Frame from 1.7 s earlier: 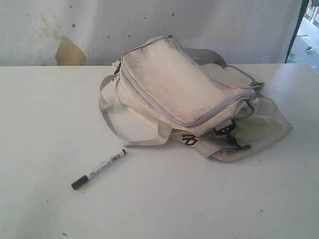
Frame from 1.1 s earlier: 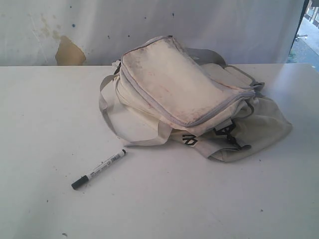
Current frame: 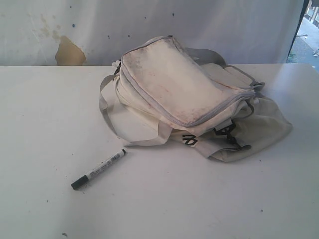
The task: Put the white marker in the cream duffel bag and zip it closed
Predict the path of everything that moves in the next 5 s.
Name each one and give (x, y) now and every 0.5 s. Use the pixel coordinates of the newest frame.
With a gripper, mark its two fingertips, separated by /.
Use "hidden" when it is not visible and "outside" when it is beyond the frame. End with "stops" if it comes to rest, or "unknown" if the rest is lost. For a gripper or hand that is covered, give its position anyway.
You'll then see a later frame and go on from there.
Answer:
cream duffel bag: (190, 101) (190, 101) (190, 101) (190, 101) (190, 101) (190, 101) (191, 101) (192, 96) (210, 94) (215, 102) (205, 113)
robot's left gripper: outside outside outside/(6, 90) (50, 74)/(73, 59) (81, 59)/(98, 38) (114, 62)/(131, 44) (126, 77)/(138, 65) (133, 49)/(135, 48) (137, 48)/(139, 47) (140, 70)/(142, 69) (120, 78)/(139, 74)
robot's right gripper: outside outside (293, 108)/outside (256, 107)/(280, 120) (232, 106)/(259, 124) (227, 102)/(252, 123) (221, 109)/(239, 123) (233, 96)/(234, 97) (269, 60)/(271, 61) (270, 78)/(272, 78) (251, 89)/(273, 98)

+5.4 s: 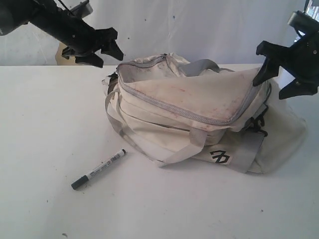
cream duffel bag: (204, 113) (204, 113) (203, 114) (201, 110) (197, 102) (190, 108) (186, 117) stops
robot's left gripper: (106, 63)/(128, 55) (115, 50)/(136, 43) (121, 65)/(140, 58) (132, 73)/(137, 71) (122, 72)/(127, 69) (113, 79)/(119, 76) (101, 77)/(123, 70) (105, 65)/(121, 53) (119, 73)/(126, 60) (124, 73)/(131, 59) (129, 71)/(129, 70)
robot's right gripper: (252, 84)/(276, 96) (238, 90)/(262, 103) (241, 105)/(265, 116) (249, 107)/(254, 110) (252, 66)/(257, 68) (247, 83)/(252, 84) (241, 60)/(265, 67) (236, 71)/(260, 78) stops

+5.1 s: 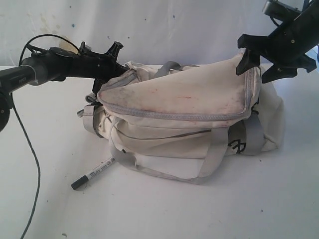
white marker with black cap: (99, 169) (99, 169) (99, 169) (99, 169) (98, 170) (97, 171) (97, 172) (97, 172) (96, 173) stops
robot's left gripper: (129, 70)/(129, 70) (124, 53)/(124, 52) (133, 48)/(133, 47) (126, 42)/(126, 42) (125, 30)/(125, 30) (129, 30)/(129, 30) (129, 31)/(130, 31) (129, 35)/(129, 34) (129, 33)/(129, 33) (130, 31)/(130, 31) (129, 40)/(129, 40)
robot's right gripper: (236, 73)/(260, 80) (236, 72)/(259, 79) (206, 56)/(228, 62) (166, 60)/(184, 66) (145, 59)/(162, 58) (134, 66)/(153, 64) (133, 67)/(152, 64) (131, 71)/(149, 69) (131, 73)/(144, 71) (146, 75)/(146, 75) (157, 67)/(157, 67)

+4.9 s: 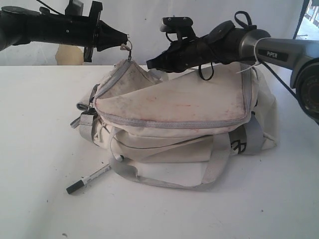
cream duffel bag: (183, 118) (183, 118) (183, 119) (183, 119) (183, 119) (190, 119) (192, 118) (193, 118) (193, 118) stops
robot's left gripper: (129, 39)/(129, 39) (129, 41)/(129, 40) (129, 41)/(129, 40) (128, 42)/(128, 41) (117, 38)/(117, 38) (114, 54)/(114, 54) (112, 108)/(112, 108) (120, 82)/(128, 72) (125, 86)/(141, 74) (129, 96)/(148, 85) (135, 94)/(153, 81)
robot's right gripper: (156, 66)/(156, 66) (141, 68)/(162, 75) (142, 73)/(158, 83) (147, 76)/(148, 77) (156, 67)/(156, 68) (165, 65)/(165, 66) (170, 64)/(171, 64) (168, 65)/(169, 65) (167, 66)/(167, 66) (159, 60)/(159, 60) (156, 57)/(156, 57)

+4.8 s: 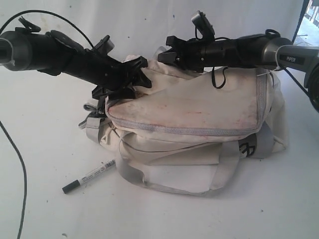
robot's left gripper: (135, 95)/(154, 84) (137, 98)/(148, 89) (140, 95)/(141, 94) (137, 97)/(137, 97) (131, 102)/(146, 86) (149, 98)/(159, 85) (143, 95)/(152, 78) (137, 100)/(146, 84) (142, 87)/(142, 87) (130, 94)/(131, 93) (120, 109)/(121, 109)

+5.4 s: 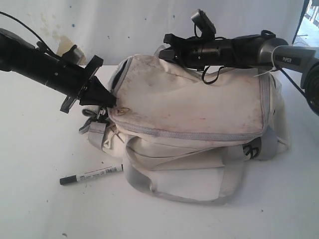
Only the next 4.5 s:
robot's left gripper: (116, 105)/(117, 104) (122, 120)/(123, 119) (122, 138)/(122, 138) (111, 150)/(130, 131) (93, 117)/(112, 100) (95, 105)/(113, 89) (112, 103)/(130, 89) (117, 98)/(121, 95) (121, 90)/(121, 90) (119, 89)/(119, 88)
robot's right gripper: (161, 55)/(161, 55) (161, 55)/(161, 55) (159, 56)/(159, 56) (150, 52)/(161, 60) (150, 53)/(168, 62) (156, 68)/(173, 74) (169, 91)/(182, 91) (141, 111)/(154, 110) (122, 116)/(138, 117) (91, 139)/(114, 138)

